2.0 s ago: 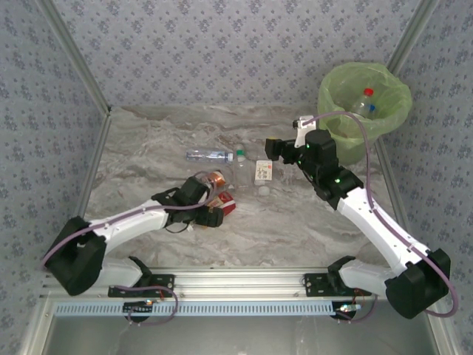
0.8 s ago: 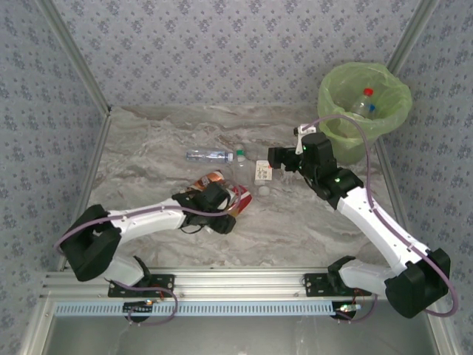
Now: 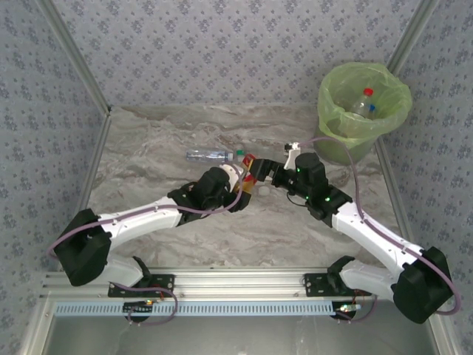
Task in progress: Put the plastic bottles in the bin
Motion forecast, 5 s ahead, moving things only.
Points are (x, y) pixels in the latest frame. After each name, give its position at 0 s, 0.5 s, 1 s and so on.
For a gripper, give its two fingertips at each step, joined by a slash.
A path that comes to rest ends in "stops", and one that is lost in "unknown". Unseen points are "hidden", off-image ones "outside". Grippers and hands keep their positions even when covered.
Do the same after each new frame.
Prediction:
red-label bottle with amber drink: (245, 180) (248, 178) (251, 179) (253, 180) (260, 175) (279, 148) (326, 102) (357, 77) (360, 77) (360, 91) (359, 100)
robot's left gripper: (233, 186)/(247, 194) (236, 184)/(250, 193) (239, 184)/(252, 193) (238, 182)/(258, 195) (216, 175)/(238, 184) (187, 179)/(213, 182) (179, 183)/(205, 185) (182, 184)/(208, 186) (188, 182)/(214, 184) (188, 181)/(214, 184) (185, 184)/(211, 185)
robot's right gripper: (251, 163)/(269, 168) (249, 162)/(266, 170) (248, 158)/(259, 164) (251, 161)/(262, 166) (257, 155)/(270, 159) (273, 130)/(289, 132) (331, 80)/(348, 85) (374, 56)/(389, 67) (370, 51)/(387, 60) (372, 59)/(396, 70) (368, 63)/(394, 76)

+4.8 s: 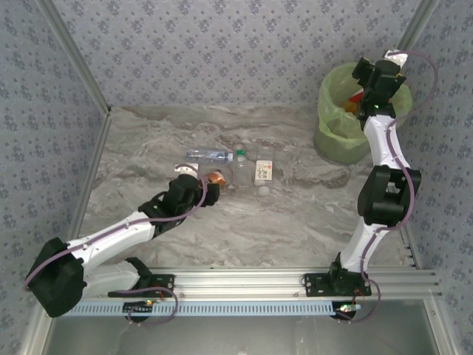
clear bottle with white label: (264, 169) (264, 169) (264, 169) (264, 169) (264, 169) (264, 169) (265, 169) (266, 169) (270, 166) (276, 162) (285, 151)
robot's left gripper: (188, 183)/(214, 184) (176, 185)/(201, 182) (171, 186)/(196, 180) (170, 187)/(194, 180) stops
robot's right gripper: (368, 61)/(393, 74) (365, 69)/(392, 83) (333, 83)/(362, 92) (283, 114)/(310, 114) (258, 146)/(282, 146) (256, 163)/(279, 163) (257, 168)/(277, 168) (257, 169)/(278, 168) (263, 169)/(280, 169) (268, 158)/(284, 159) (274, 142)/(291, 144)

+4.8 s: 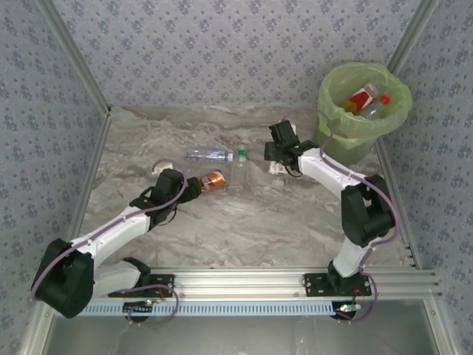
clear bottle with white label: (279, 159) (293, 140) (307, 120) (326, 100) (352, 85) (367, 80) (357, 103) (357, 103) (357, 104) stops
robot's left gripper: (170, 191)/(193, 183) (172, 190)/(195, 182) (188, 178)/(209, 174) (192, 176)/(213, 173) (193, 176)/(214, 174) (193, 177)/(214, 174) (193, 177)/(214, 174) (188, 182)/(210, 178) (188, 184)/(210, 179) (184, 185)/(207, 179) (184, 178)/(209, 178)
robot's right gripper: (272, 151)/(288, 152) (278, 134)/(295, 136) (293, 115)/(311, 117) (320, 87)/(339, 90) (349, 68)/(369, 73) (370, 64)/(389, 71) (352, 80)/(380, 89) (351, 77)/(380, 86) (353, 89)/(379, 94) (361, 89)/(382, 92) (351, 80)/(382, 88)

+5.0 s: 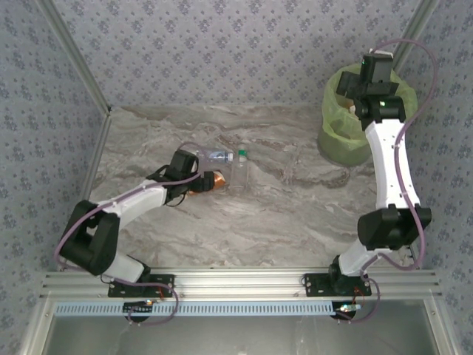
brown coffee bottle: (206, 183) (207, 187) (208, 190) (209, 193) (208, 194) (209, 188) (217, 180) (226, 174) (234, 168) (255, 155) (323, 110)
robot's left gripper: (185, 178)/(209, 178) (197, 179)/(219, 186) (201, 188)/(219, 195) (195, 199)/(213, 205) (199, 202)/(208, 205) (197, 204)/(205, 207) (215, 192)/(221, 195) (228, 185)/(233, 189) (237, 182)/(241, 186) (230, 173)/(244, 185) (209, 167)/(231, 173)
robot's right gripper: (351, 80)/(382, 88) (340, 98)/(371, 107) (333, 106)/(363, 115) (328, 111)/(358, 119) (317, 115)/(346, 123) (276, 142)/(301, 146) (252, 146)/(272, 145) (227, 160)/(242, 154) (225, 157)/(233, 154) (247, 142)/(257, 142) (324, 91)/(337, 96)

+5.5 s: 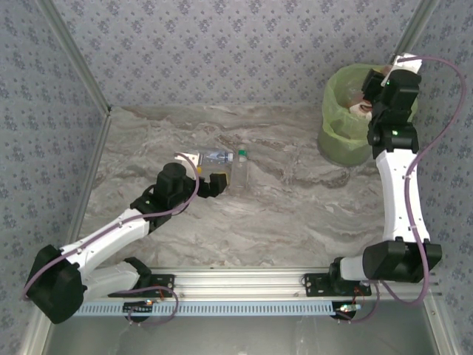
clear bottle with green cap: (239, 172) (239, 172) (239, 172) (239, 172) (239, 172) (239, 172) (239, 172) (240, 172) (245, 171) (250, 171) (252, 172)
robot's left gripper: (201, 170)/(224, 174) (201, 172)/(224, 175) (200, 173)/(223, 177) (199, 174)/(222, 177) (192, 176)/(215, 175) (183, 178)/(206, 172) (176, 181)/(199, 172) (173, 183)/(196, 173) stops
robot's right gripper: (378, 73)/(396, 78) (376, 89)/(394, 90) (374, 104)/(395, 107) (376, 94)/(405, 100) (350, 92)/(382, 98) (291, 103)/(321, 102) (240, 140)/(265, 137) (229, 164)/(252, 163) (241, 171)/(260, 170) (245, 170)/(262, 168) (244, 171)/(257, 168)

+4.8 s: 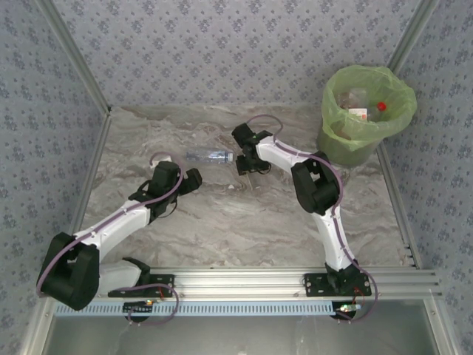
clear bottle with green cap: (252, 171) (253, 173) (256, 167) (260, 154) (291, 130) (330, 103) (356, 89) (365, 93) (374, 97) (378, 101) (374, 104)
robot's left gripper: (173, 185)/(195, 175) (175, 177)/(198, 169) (186, 164)/(210, 157) (186, 166)/(210, 161) (188, 168)/(212, 162) (185, 167)/(209, 162) stops
robot's right gripper: (245, 171)/(259, 168) (245, 173)/(258, 170) (248, 162)/(262, 161) (250, 147)/(265, 147) (262, 123)/(277, 122) (311, 100)/(327, 102) (369, 70)/(387, 76) (378, 69)/(396, 74) (383, 80)/(401, 84) (382, 88)/(412, 94) (383, 87)/(415, 96)

